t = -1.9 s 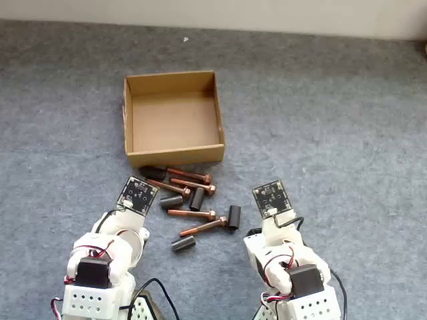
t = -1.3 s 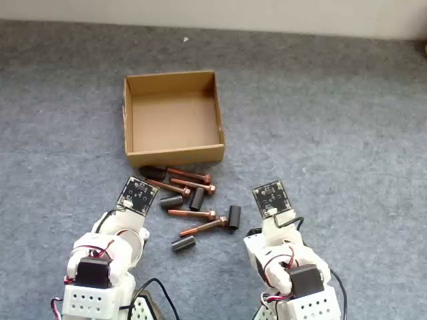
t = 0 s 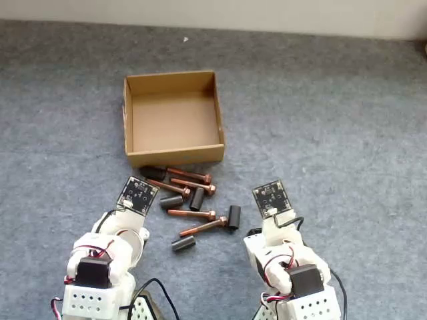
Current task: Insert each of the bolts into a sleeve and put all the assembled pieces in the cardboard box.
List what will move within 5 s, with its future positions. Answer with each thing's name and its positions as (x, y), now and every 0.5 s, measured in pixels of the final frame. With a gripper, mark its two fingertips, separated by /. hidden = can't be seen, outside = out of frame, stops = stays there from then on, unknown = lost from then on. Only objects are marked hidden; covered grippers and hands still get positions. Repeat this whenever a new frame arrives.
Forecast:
left gripper: (132, 227)/(137, 229) (132, 227)/(137, 229) (126, 225)/(131, 227) (121, 223)/(127, 224) (121, 223)/(127, 224) (121, 223)/(127, 224) (121, 223)/(127, 224) (121, 223)/(127, 224) (121, 223)/(127, 224) (117, 221)/(123, 222) (113, 210)/(120, 212)
right gripper: (258, 231)/(264, 229) (258, 231)/(264, 229) (262, 227)/(268, 225) (273, 209)/(281, 209) (261, 213)/(282, 213) (257, 210)/(280, 210) (235, 214)/(258, 216) (227, 217)/(247, 219) (229, 221)/(243, 222) (253, 211)/(266, 213) (271, 203)/(283, 207)

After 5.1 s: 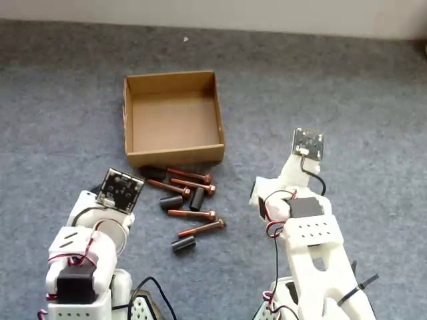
copper bolt: (203, 228) (203, 228) (203, 228) hidden hidden hidden hidden hidden (167, 125) (190, 136) (199, 144)
left gripper: (112, 207)/(120, 210) (143, 205)/(153, 216) (184, 213)/(192, 229) (198, 221)/(204, 237) (202, 225)/(204, 232) (190, 197)/(195, 202) (178, 169)/(185, 171) (170, 147)/(182, 147) (162, 124)/(179, 122) (185, 133)/(202, 134) (194, 140)/(210, 142)
right gripper: (274, 202)/(286, 206) (283, 199)/(295, 205) (311, 192)/(322, 199) (311, 192)/(322, 199) (311, 192)/(322, 199) (306, 186)/(317, 193) (300, 180)/(312, 187) (253, 179)/(268, 179) (205, 179)/(224, 171) (201, 181)/(218, 167) (202, 181)/(218, 167)

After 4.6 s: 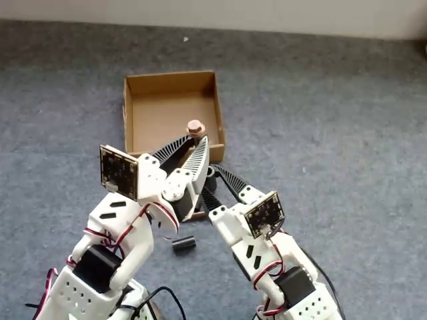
black sleeve: (209, 179) hidden hidden hidden (224, 171) (228, 169) (221, 150) (214, 131) (205, 123) (195, 132) hidden
copper bolt: (195, 138) (200, 145) (206, 153) (211, 160) (223, 166) (228, 169) (221, 149) (214, 130) (206, 122) (196, 133) hidden
left gripper: (189, 135)/(206, 136) (195, 142)/(211, 144) (200, 148)/(215, 151) (205, 155)/(220, 159) (211, 157)/(226, 167) (199, 162)/(227, 179) (160, 178)/(182, 189) (121, 195)/(138, 199) (97, 205)/(111, 205) stops
right gripper: (200, 181)/(217, 167) (202, 181)/(219, 167) (204, 181)/(220, 167) (206, 181)/(222, 167) (217, 175)/(233, 163) (219, 167)/(239, 159) (212, 148)/(231, 140) (204, 129)/(223, 122) (197, 123)/(215, 116) (188, 134)/(206, 128) (194, 135)/(216, 130)

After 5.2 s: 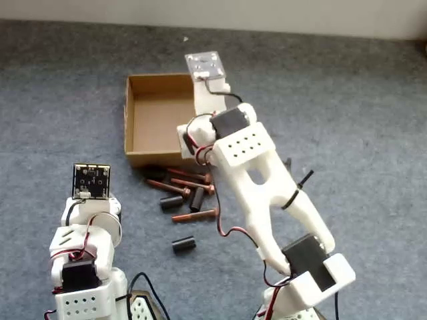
black sleeve: (197, 199) (197, 199) hidden hidden hidden hidden hidden (316, 153) (316, 153) (316, 153) (307, 153)
left gripper: (97, 205)/(111, 205) (97, 205)/(111, 205) (97, 205)/(111, 205) (97, 205)/(111, 205) (97, 205)/(111, 205) (113, 204)/(125, 208) (139, 204)/(149, 213) (164, 203)/(173, 217) (185, 205)/(192, 221) (195, 209)/(200, 220) (195, 202)/(199, 208)
right gripper: (192, 145)/(213, 141) (185, 190)/(205, 188) (187, 198)/(207, 197) (190, 201)/(205, 201) (200, 197)/(213, 197) (226, 186)/(239, 187) (259, 171)/(273, 175) (293, 155)/(307, 163) (306, 149)/(321, 158) (306, 149)/(321, 158) (297, 150)/(312, 157)

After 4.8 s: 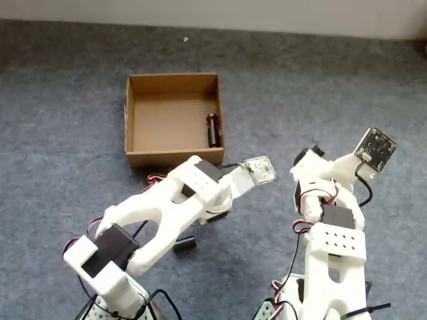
black sleeve: (316, 153) (293, 154) (271, 155) (234, 168) (202, 184) (191, 191) (189, 192) (188, 192) (189, 190) (191, 185) (194, 184)
copper bolt: hidden hidden (181, 170) (168, 158) (171, 163) (175, 166) (175, 164) (175, 163) (180, 167) (187, 175) (193, 181)
left gripper: (199, 211)/(202, 218) (190, 188)/(195, 193) (181, 165)/(189, 167) (161, 150)/(177, 151) (164, 154)/(183, 157) (168, 156)/(187, 159) (168, 154)/(186, 157) (168, 153)/(186, 155) (172, 158)/(193, 161) (180, 167)/(203, 173) (182, 173)/(210, 185)
right gripper: (306, 149)/(321, 158) (283, 152)/(300, 156) (260, 154)/(278, 154) (224, 169)/(243, 165) (192, 189)/(208, 178) (182, 198)/(196, 182) (181, 200)/(194, 182) (179, 201)/(192, 183) (181, 199)/(194, 180) (185, 193)/(199, 177) (188, 190)/(203, 174)

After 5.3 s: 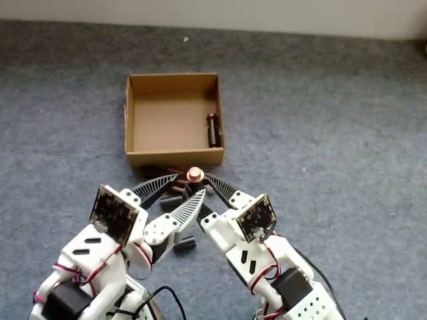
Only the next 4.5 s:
black sleeve: (195, 185) (222, 171) (223, 171) (220, 151) (197, 121) (188, 135) (187, 137) (193, 143) stops
copper bolt: (195, 183) (222, 169) (223, 168) (220, 148) (197, 119) (188, 134) stops
left gripper: (178, 175)/(206, 189) (123, 168)/(131, 169) (112, 187)/(123, 188) (112, 187)/(123, 188) (112, 187)/(123, 188) (111, 187)/(121, 188) (103, 188)/(114, 188) (90, 189)/(101, 189) stops
right gripper: (189, 191)/(204, 174) (212, 169)/(232, 162) (213, 168)/(233, 161) (209, 149)/(229, 142) (188, 120)/(206, 113) (180, 135)/(199, 128) (180, 145)/(201, 136) (175, 203)/(187, 186) (167, 210)/(175, 193) (170, 211)/(173, 194)

